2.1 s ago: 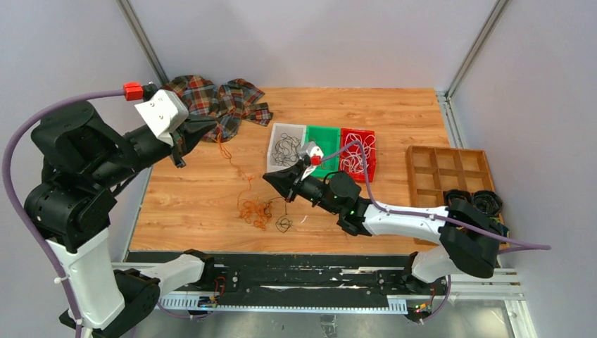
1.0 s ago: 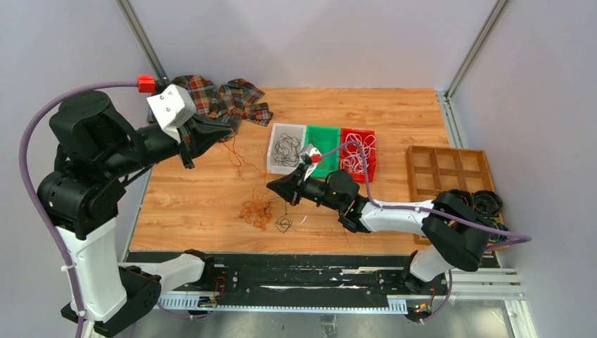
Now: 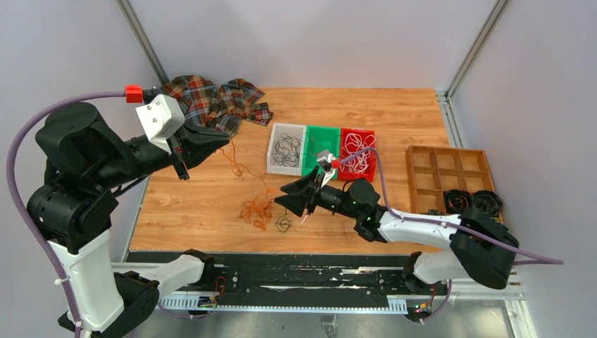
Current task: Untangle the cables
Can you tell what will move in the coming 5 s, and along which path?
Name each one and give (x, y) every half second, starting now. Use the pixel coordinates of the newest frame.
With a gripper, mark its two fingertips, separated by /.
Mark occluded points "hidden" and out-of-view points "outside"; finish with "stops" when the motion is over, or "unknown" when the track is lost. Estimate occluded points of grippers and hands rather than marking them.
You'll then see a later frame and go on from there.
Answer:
orange cable: (244, 174) (240, 175) (241, 174) (239, 175) (239, 176) (242, 174) (246, 173) (250, 174) (253, 189) (256, 205) (262, 187)
robot's left gripper: (230, 136)/(230, 136) (231, 136)/(231, 137) (227, 139)/(227, 140) (227, 139)/(228, 139) (227, 138)/(228, 138) (231, 142)/(231, 143) (238, 158)/(238, 158) (239, 163)/(239, 164) (245, 177)/(248, 187) (250, 190)/(251, 203) (242, 160)/(252, 194)
robot's right gripper: (275, 198)/(280, 188) (264, 193)/(267, 187) (264, 193)/(266, 187) (264, 195)/(264, 194) (263, 194)/(264, 193) (264, 190)/(264, 189) (276, 171)/(276, 170) (272, 171)/(273, 170) (261, 196)/(261, 195) (262, 201)/(262, 200) (270, 172)/(271, 171)

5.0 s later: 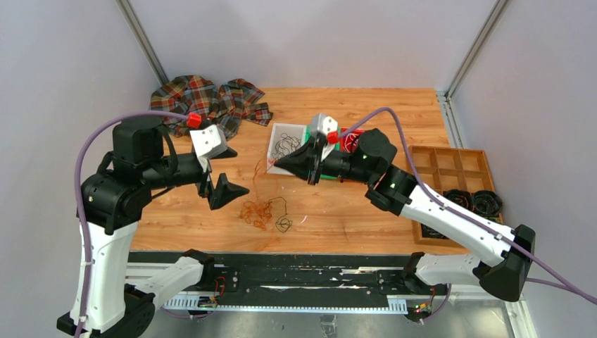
orange cable: (262, 185) (305, 124) (315, 114) (323, 111) (329, 108) (327, 124) (323, 146) (322, 151) stops
robot's left gripper: (238, 154)/(250, 188) (218, 137)/(240, 166) (215, 138)/(238, 166) (214, 138)/(237, 167) (215, 139)/(238, 167) (215, 140)/(238, 169) (219, 149)/(239, 177) (224, 157)/(241, 185) (246, 181)/(255, 200) (263, 195)/(267, 205) (265, 193)/(265, 193)
robot's right gripper: (274, 162)/(274, 161) (311, 92)/(311, 91) (330, 83)/(330, 82) (338, 75)/(339, 75) (344, 70)/(345, 70) (335, 98)/(335, 98) (323, 131)/(323, 130) (330, 142)/(334, 140) (322, 135)/(335, 130) (322, 166)/(328, 163) (312, 167)/(316, 164)

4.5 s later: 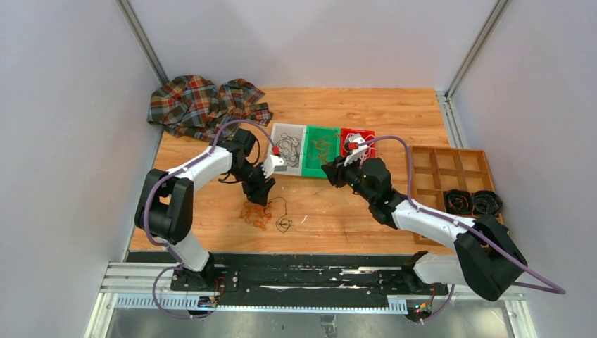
orange cable: (256, 213) (261, 202) (256, 193) (255, 194) (256, 197) (259, 194) (257, 190) stops
orange cable: (256, 213) (261, 203) (256, 195) stops
robot's left gripper: (264, 196)/(267, 205) (265, 192)/(265, 192) (259, 173)/(259, 173) (257, 180)/(257, 180) (259, 181)/(259, 181) (261, 182)/(261, 182) (258, 162)/(258, 162) (256, 166)/(256, 166) stops
robot's right gripper: (322, 165)/(327, 163) (309, 168)/(314, 165) (268, 182)/(279, 168) (256, 178)/(265, 165) (259, 177)/(269, 165) (256, 173)/(267, 162) (272, 185)/(281, 178) (273, 170)/(286, 156) (261, 182)/(264, 164) (251, 174)/(251, 160) (246, 183)/(245, 172)

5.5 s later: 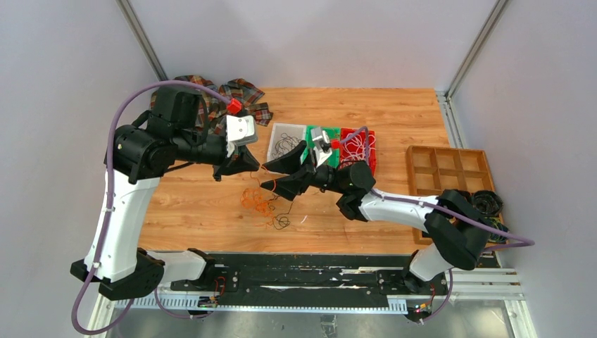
orange cable: (257, 196) (257, 189) (258, 186) (259, 182) (260, 179) (261, 172) (276, 162) (297, 152) (319, 148) (321, 152) (322, 155)
robot's left gripper: (259, 168)/(259, 168) (259, 168)/(259, 168) (258, 160)/(258, 160) (253, 147)/(253, 147) (252, 144)/(252, 144) (254, 145)/(254, 146) (256, 149)/(256, 149) (257, 172)/(260, 202) (249, 173)/(255, 201) (247, 167)/(256, 194) (244, 162)/(256, 187)
robot's right gripper: (261, 183)/(261, 166) (252, 181)/(251, 167) (245, 180)/(245, 176) (253, 192)/(254, 189) (267, 181)/(273, 166) (257, 187)/(262, 167) (266, 172)/(266, 171) (305, 120)/(305, 119) (319, 118)/(319, 118) (321, 128)/(321, 128) (321, 129)/(332, 124)

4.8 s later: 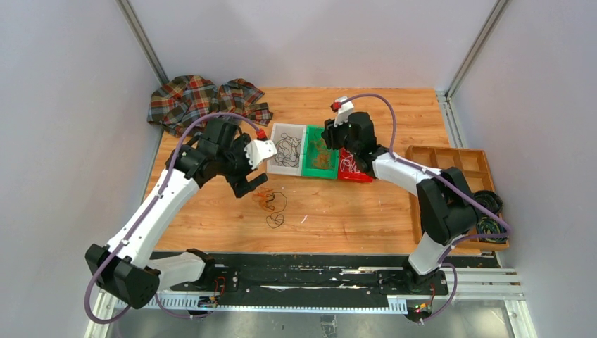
orange cable: (265, 199) (265, 199) (264, 198) (265, 198) (261, 190) (255, 180) (252, 182) (265, 174) (283, 161) (309, 150) (319, 154)
robot's left gripper: (244, 162)/(255, 188) (254, 176)/(261, 196) (264, 185)/(266, 189) (262, 187)/(264, 194) (263, 191)/(263, 194) (256, 178)/(256, 178) (253, 179)/(253, 179) (254, 183)/(254, 183) (262, 166)/(267, 190) (249, 169)/(259, 194) (244, 172)/(254, 197)
robot's right gripper: (322, 134)/(330, 130) (320, 133)/(331, 127) (316, 159)/(321, 156) (314, 157)/(320, 154) (312, 158)/(315, 156) (291, 171)/(299, 163) (252, 187)/(261, 171) (260, 184)/(260, 183) (295, 152)/(295, 151) (322, 127)/(323, 126) (328, 134)/(333, 132)

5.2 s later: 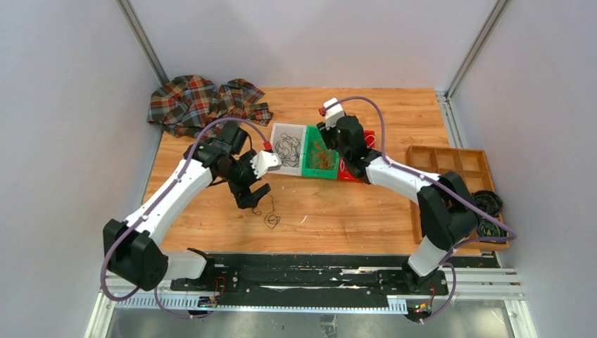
black cable: (266, 211) (264, 209) (262, 208) (256, 202) (249, 203) (248, 201) (252, 198) (261, 187) (283, 151) stops
robot's left gripper: (248, 182)/(257, 206) (259, 191)/(264, 208) (262, 199)/(263, 199) (258, 186)/(258, 187) (255, 187)/(255, 187) (252, 182)/(252, 182) (251, 178)/(251, 178) (248, 165)/(255, 193) (224, 156)/(242, 181) (213, 154)/(236, 175) (210, 173)/(235, 182)
robot's right gripper: (326, 130)/(337, 125) (325, 147)/(337, 142) (305, 171)/(316, 165) (269, 194)/(277, 179) (261, 193)/(267, 176) (261, 194)/(265, 176) (261, 192)/(265, 177) (263, 175)/(263, 175) (283, 128)/(283, 128) (285, 139)/(300, 127) (361, 140)/(385, 139)

